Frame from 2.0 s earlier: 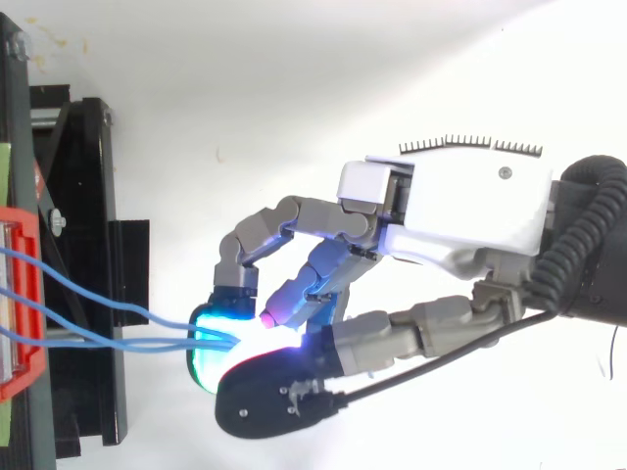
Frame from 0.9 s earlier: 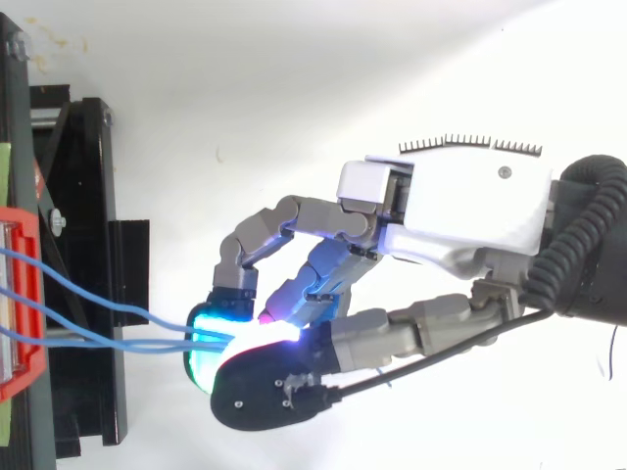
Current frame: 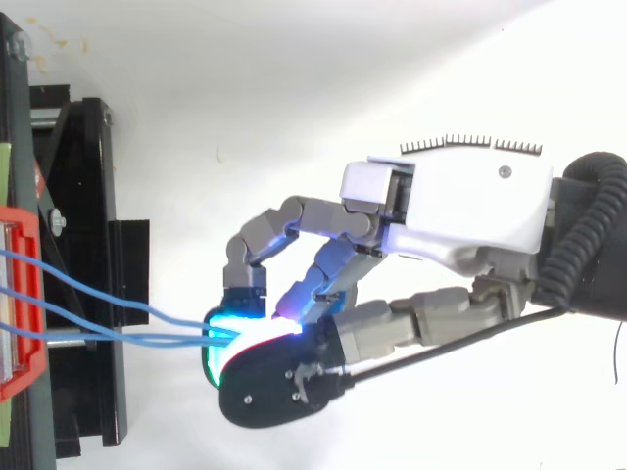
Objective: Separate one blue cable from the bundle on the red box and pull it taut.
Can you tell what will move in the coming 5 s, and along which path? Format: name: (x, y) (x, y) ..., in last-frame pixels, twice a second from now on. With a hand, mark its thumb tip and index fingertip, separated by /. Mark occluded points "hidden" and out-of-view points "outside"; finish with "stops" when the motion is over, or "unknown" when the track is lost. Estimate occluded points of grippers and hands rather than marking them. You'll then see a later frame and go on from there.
blue cable: (157, 314) (196, 300) (193, 292) (188, 277) (183, 264) (181, 269) (181, 272) (181, 280) (184, 281) (181, 281) (178, 282)
blue cable: (152, 343) (186, 318) (185, 313) (180, 300) (174, 287) (174, 292) (174, 294) (174, 289) (176, 289) (174, 290) (172, 293)
blue cable: (152, 337) (186, 317) (185, 311) (179, 295) (172, 280) (173, 284) (174, 286) (173, 283) (174, 283) (170, 286) (168, 290)
robot hand: (225, 388)/(231, 386) (310, 399)/(280, 360) (301, 375)/(288, 351) (290, 361)/(278, 329) (272, 339)/(255, 310) (258, 313)/(254, 318) (261, 333)/(258, 318) (279, 364)/(262, 320) (292, 382)/(262, 320) (285, 357)/(265, 320) (274, 336)/(268, 318)

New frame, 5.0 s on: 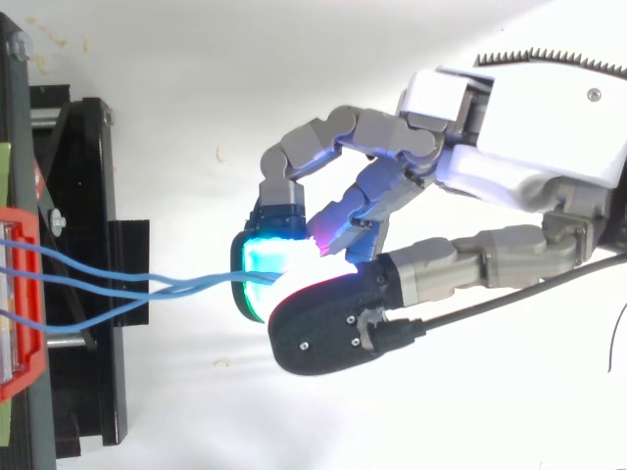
blue cable: (168, 290) (174, 282) (174, 282) (172, 281) (171, 281) (172, 279) (172, 277) (168, 277) (167, 275) (170, 272) (173, 273)
robot hand: (274, 336)/(268, 318) (285, 365)/(272, 319) (290, 370)/(273, 320) (293, 372)/(274, 321) (281, 343)/(274, 320) (284, 358)/(271, 320) (291, 369)/(267, 320) (289, 355)/(267, 321) (284, 317)/(274, 321) (283, 344)/(275, 321) (293, 359)/(275, 322)

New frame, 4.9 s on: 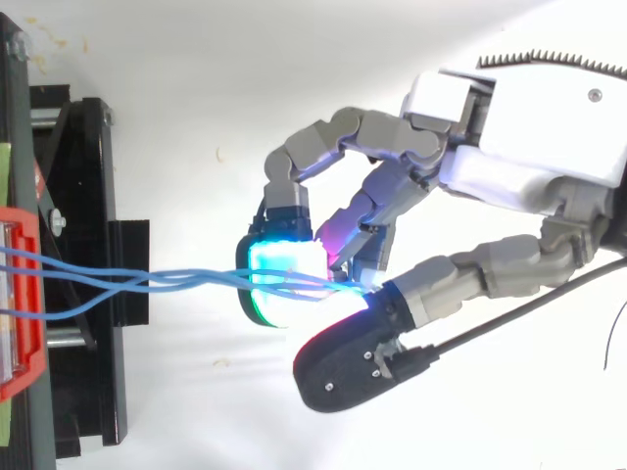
blue cable: (184, 277) (178, 273) (178, 274) (178, 276) (176, 279) (174, 284) (174, 286) (174, 298) (176, 306) (176, 312) (189, 334)
blue cable: (176, 287) (172, 287) (172, 288) (172, 290) (171, 294) (170, 302) (170, 305) (168, 314) (168, 319) (165, 333) (158, 339)
blue cable: (174, 273) (168, 270) (168, 271) (168, 272) (168, 274) (167, 279) (165, 281) (165, 293) (167, 300) (165, 305) (158, 320)
robot hand: (296, 377)/(274, 322) (281, 287)/(276, 322) (273, 284)/(278, 322) (271, 296)/(277, 320) (277, 327)/(271, 318) (290, 350)/(268, 315) (287, 339)/(268, 315) (298, 352)/(274, 339) (308, 390)/(282, 349) (300, 379)/(279, 357) (296, 378)/(283, 382)

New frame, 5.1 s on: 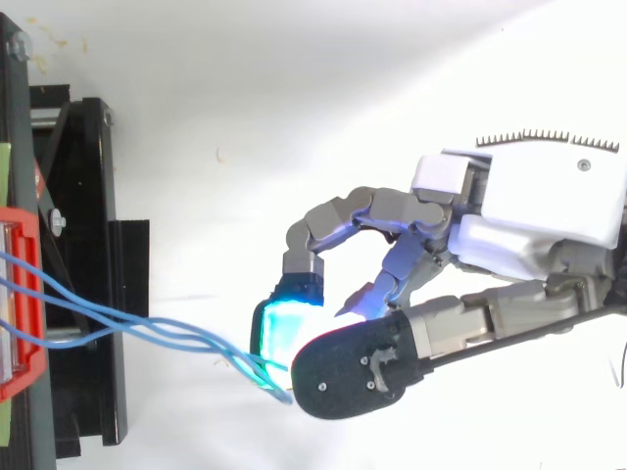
blue cable: (191, 338) (200, 344) (209, 349) (212, 352) (215, 355) (216, 357) (216, 360) (216, 362) (216, 359) stops
blue cable: (157, 341) (155, 342) (152, 343) (151, 344) (149, 344) (148, 346) (148, 350) (147, 352) (148, 349) stops
blue cable: (157, 323) (155, 326) (152, 329) (151, 331) (149, 333) stops
robot hand: (295, 378)/(284, 387) (293, 362)/(289, 389) (290, 347)/(295, 390) (302, 381)/(298, 394) (317, 427)/(301, 397) (320, 439)/(301, 399) (313, 428)/(300, 399) (309, 419)/(299, 398) (308, 421)/(302, 397) stops

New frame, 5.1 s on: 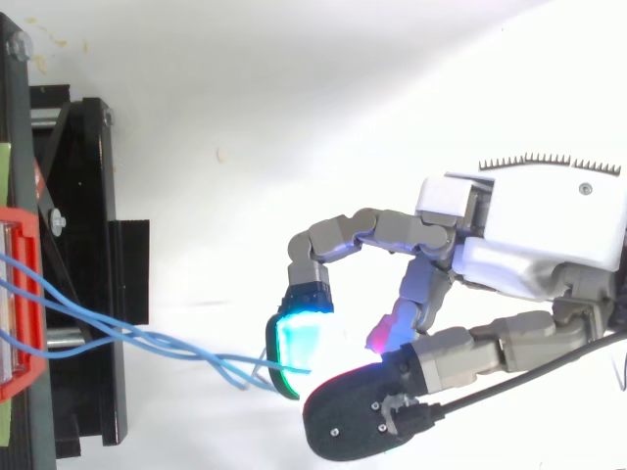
blue cable: (216, 356) (216, 368) (216, 362) (221, 356) (226, 359) (216, 356) (208, 357) (201, 371) (199, 376) stops
blue cable: (149, 337) (147, 341) (148, 337) (149, 336) (149, 336) (149, 335) (149, 337) (143, 350) stops
robot hand: (306, 420)/(304, 395) (300, 398)/(300, 397) (304, 412)/(303, 398) (308, 424)/(306, 398) (307, 419)/(307, 397) (308, 427)/(309, 399) (311, 446)/(312, 399) (301, 460)/(295, 406) (304, 465)/(298, 408) stops

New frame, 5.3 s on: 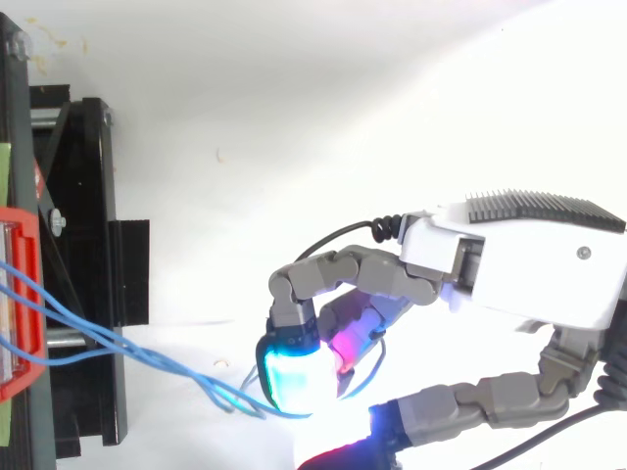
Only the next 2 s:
robot's hand: (353, 423) (364, 428) stops

